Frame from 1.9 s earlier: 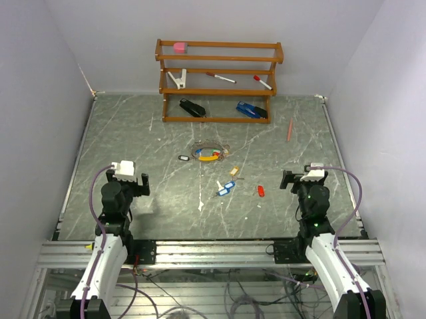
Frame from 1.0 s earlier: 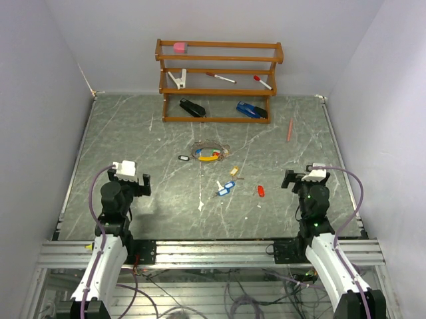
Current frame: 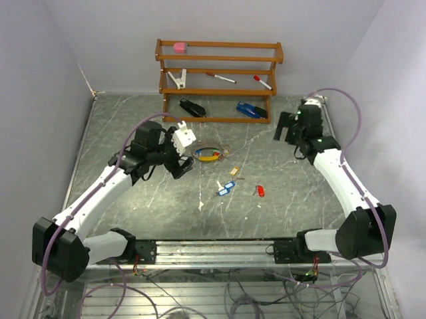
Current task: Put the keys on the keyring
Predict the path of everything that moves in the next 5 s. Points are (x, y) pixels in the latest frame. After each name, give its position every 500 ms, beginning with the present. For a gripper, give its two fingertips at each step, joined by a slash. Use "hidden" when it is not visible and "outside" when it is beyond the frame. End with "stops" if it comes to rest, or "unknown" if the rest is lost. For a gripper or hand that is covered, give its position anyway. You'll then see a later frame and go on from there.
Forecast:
robot's left gripper: (180, 147)/(191, 166) (156, 143)/(171, 161) (135, 147)/(151, 165) (125, 154)/(143, 170) (125, 158)/(144, 173) (126, 158)/(145, 174) stops
robot's right gripper: (277, 133)/(301, 137) (230, 170)/(248, 162) (211, 174)/(222, 159) (209, 168)/(216, 153) (208, 167)/(214, 153) (210, 158)/(215, 148) (215, 154)/(217, 152) (216, 159)/(219, 152) (210, 160)/(215, 147) (207, 151)/(208, 147) (211, 144)/(211, 144)

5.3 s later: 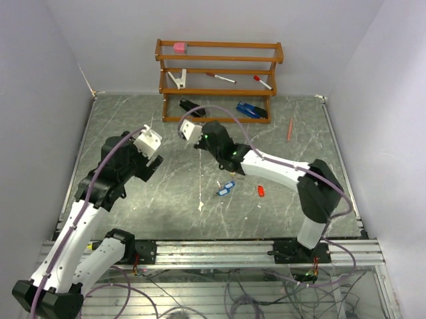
large keyring with yellow sleeve and tagged keys: hidden (204, 149) (195, 161) (190, 183) (195, 187) (201, 194) stops
robot's left gripper: (130, 147)/(150, 162) (134, 146)/(155, 160) (140, 147)/(160, 161) (131, 139)/(154, 152) (135, 142)/(156, 154) (139, 142)/(160, 155) (141, 144)/(161, 156) stops
robot's right gripper: (209, 133)/(209, 132) (205, 144)/(205, 143) (197, 152)/(198, 152) (192, 171)/(193, 171) (199, 177)/(200, 176) (208, 193)/(218, 192) (215, 172)/(220, 171) (215, 174)/(219, 174) (212, 177)/(217, 177) (211, 175)/(214, 175) (211, 175)/(213, 175)

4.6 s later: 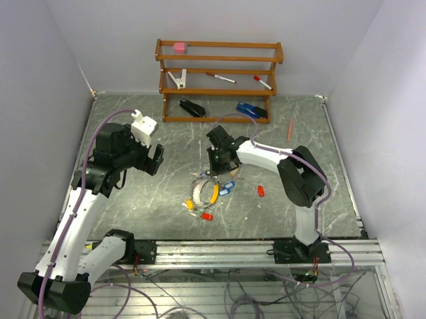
large keyring with yellow sleeve and tagged keys: (203, 195) (203, 195) (207, 176) (205, 164) (192, 164) (187, 160) (182, 156) (182, 161) (187, 163) stops
robot's left gripper: (142, 146)/(162, 159) (142, 146)/(162, 159) (147, 146)/(166, 159) (163, 132)/(179, 146) (174, 128)/(187, 142) (178, 130)/(190, 145) (182, 134)/(191, 150) (185, 138)/(190, 155) stops
robot's right gripper: (211, 175)/(213, 175) (211, 175)/(213, 175) (211, 172)/(212, 172) (204, 131)/(205, 130) (195, 135)/(196, 135) (188, 134)/(189, 134) (185, 138)/(186, 137) stops

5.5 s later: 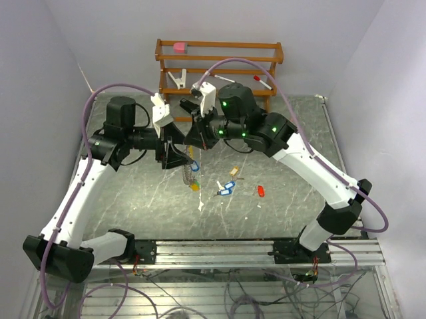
large keyring with yellow sleeve and tagged keys: (190, 168) (182, 166) (184, 166) (179, 165) (181, 162) (183, 159) (188, 169) (187, 170) (189, 164) (190, 164) (193, 166)
robot's left gripper: (191, 143)/(193, 161) (190, 145)/(191, 164) (186, 144)/(189, 161) (181, 139)/(186, 158) (179, 138)/(184, 157) (180, 135)/(186, 155) (187, 133)/(193, 152) (188, 136)/(193, 153) (190, 143)/(192, 155) (191, 147)/(191, 155) (191, 150)/(191, 152)

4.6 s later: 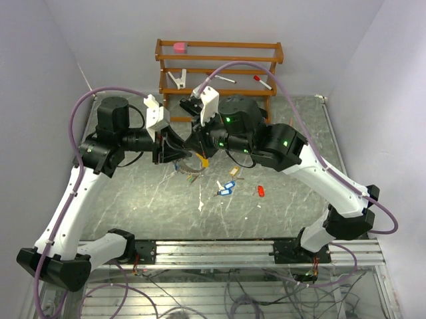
large keyring with yellow sleeve and tagged keys: (190, 165) (194, 167) (194, 166) (192, 166) (192, 168) (188, 169) (178, 171) (174, 171) (174, 167) (183, 167) (189, 172)
robot's left gripper: (191, 148)/(192, 154) (191, 150)/(191, 152) (190, 151)/(190, 154) (191, 152)/(192, 154) (192, 151)/(192, 152) (187, 154)/(187, 156) (177, 164)/(177, 166) (173, 171)/(173, 172) (174, 168)/(173, 169) (183, 157)/(183, 159) (188, 157)/(188, 158)
robot's right gripper: (185, 143)/(185, 143) (185, 145)/(186, 144) (186, 146)/(186, 145) (190, 150)/(191, 149) (197, 147)/(198, 144) (194, 153)/(199, 147) (203, 153)/(218, 139) (199, 162)/(214, 145) (201, 170)/(213, 153) (198, 167)/(206, 153) (189, 160)/(195, 148)

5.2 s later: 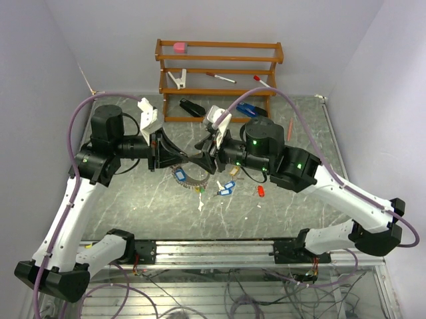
large keyring with yellow sleeve and tagged keys: (190, 175) (191, 180) (190, 181) (190, 182) (190, 182) (190, 182) (190, 182) (190, 183) (188, 183) (189, 183) (191, 182)
robot's left gripper: (188, 158)/(188, 159) (188, 161)/(189, 162) (187, 165)/(187, 166) stops
robot's right gripper: (188, 158)/(193, 147) (180, 160)/(184, 151) (181, 159)/(183, 153) (181, 161)/(182, 156) (181, 160)/(182, 159) (182, 160)/(182, 159) (181, 159)/(181, 158) (183, 162)/(188, 151) (191, 177)/(197, 160) (189, 173)/(191, 166) (189, 170)/(190, 168)

